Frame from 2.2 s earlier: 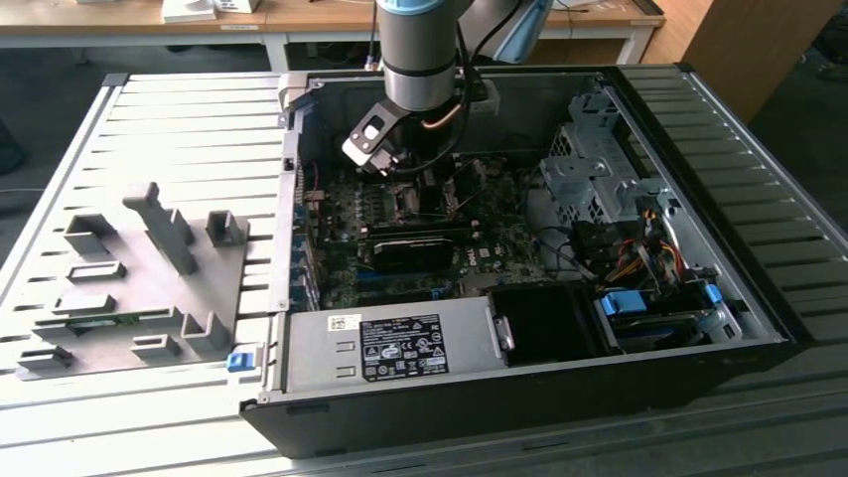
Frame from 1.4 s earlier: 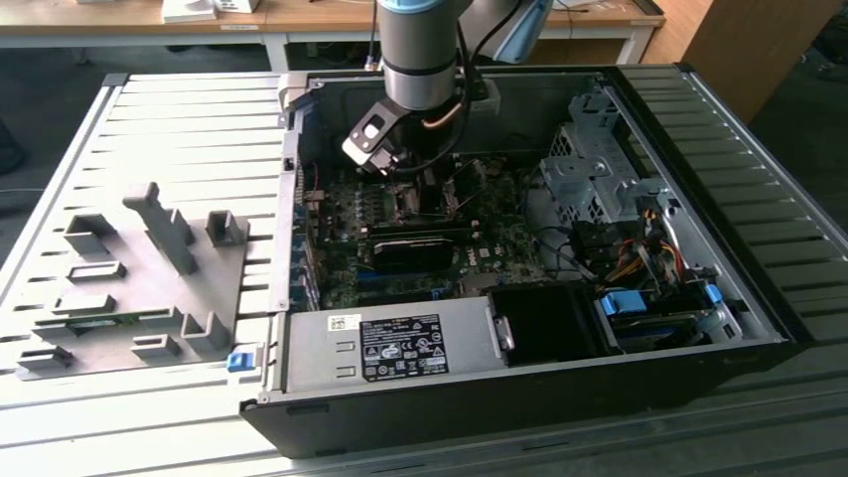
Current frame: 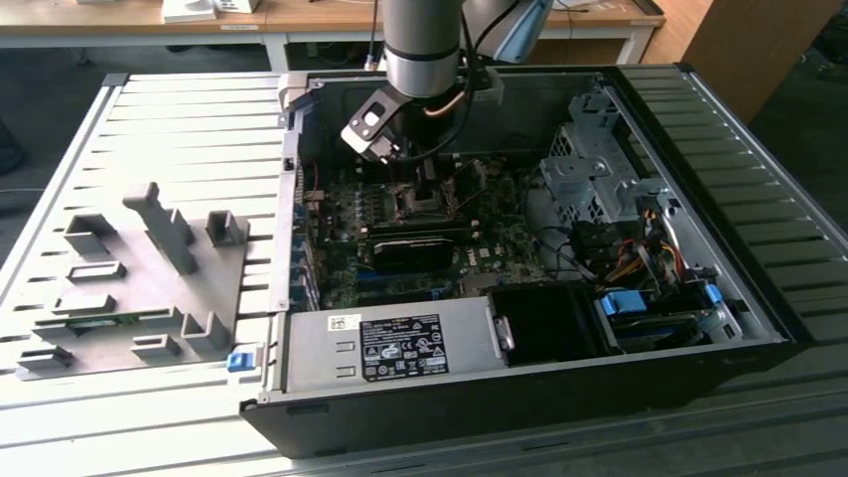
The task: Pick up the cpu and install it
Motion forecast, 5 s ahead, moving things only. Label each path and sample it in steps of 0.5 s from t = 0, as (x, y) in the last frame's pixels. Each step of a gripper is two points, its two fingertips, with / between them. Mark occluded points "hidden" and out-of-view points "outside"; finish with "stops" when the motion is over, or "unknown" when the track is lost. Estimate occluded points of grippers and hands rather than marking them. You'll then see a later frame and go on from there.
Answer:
gripper: (426, 205)/(424, 193) (425, 199)/(424, 199) (424, 199)/(424, 199) (424, 198)/(424, 198) (424, 198)/(424, 198) (424, 198)/(424, 197) (424, 197)/(424, 196) (424, 196)/(424, 196) (424, 195)/(424, 194) (424, 191)/(424, 191) (425, 187)/(425, 187)

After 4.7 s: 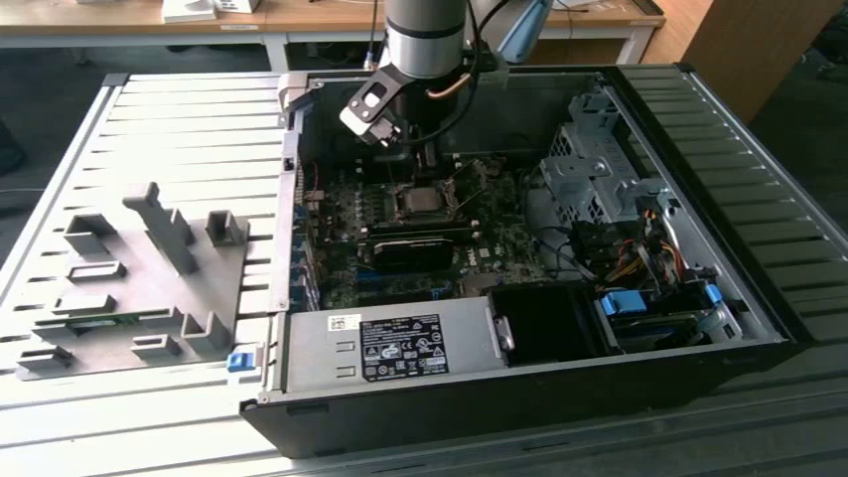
gripper: (424, 189)/(424, 189) (425, 188)/(425, 187) (425, 191)/(425, 191) (428, 191)/(428, 191) (430, 191)/(430, 191) (430, 187)/(430, 187) (432, 186)/(432, 185) (437, 185)/(437, 185) (438, 176)/(438, 176) stops

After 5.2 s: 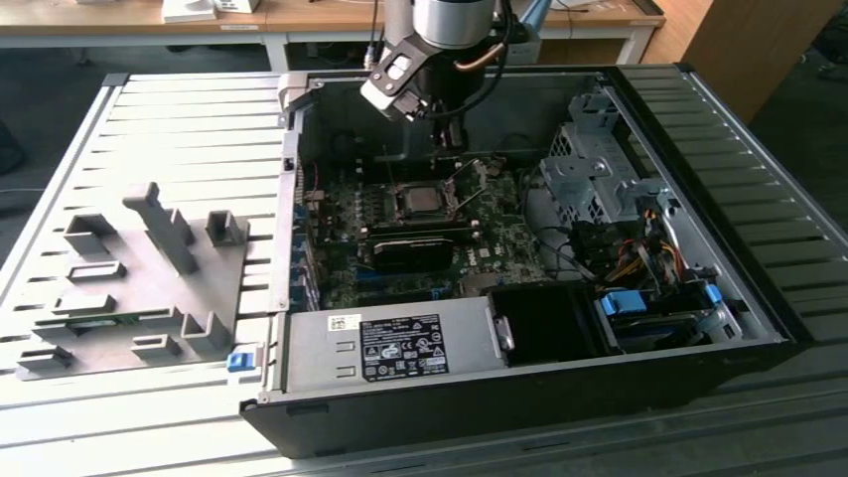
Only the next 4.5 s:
gripper: (443, 173)/(443, 173) (449, 173)/(449, 173) (455, 172)/(455, 172) (458, 172)/(458, 172) (462, 172)/(462, 172) (466, 172)/(466, 172) (471, 172)/(471, 172) (477, 172)/(477, 172) (479, 174)/(479, 173) (484, 174)/(484, 174)

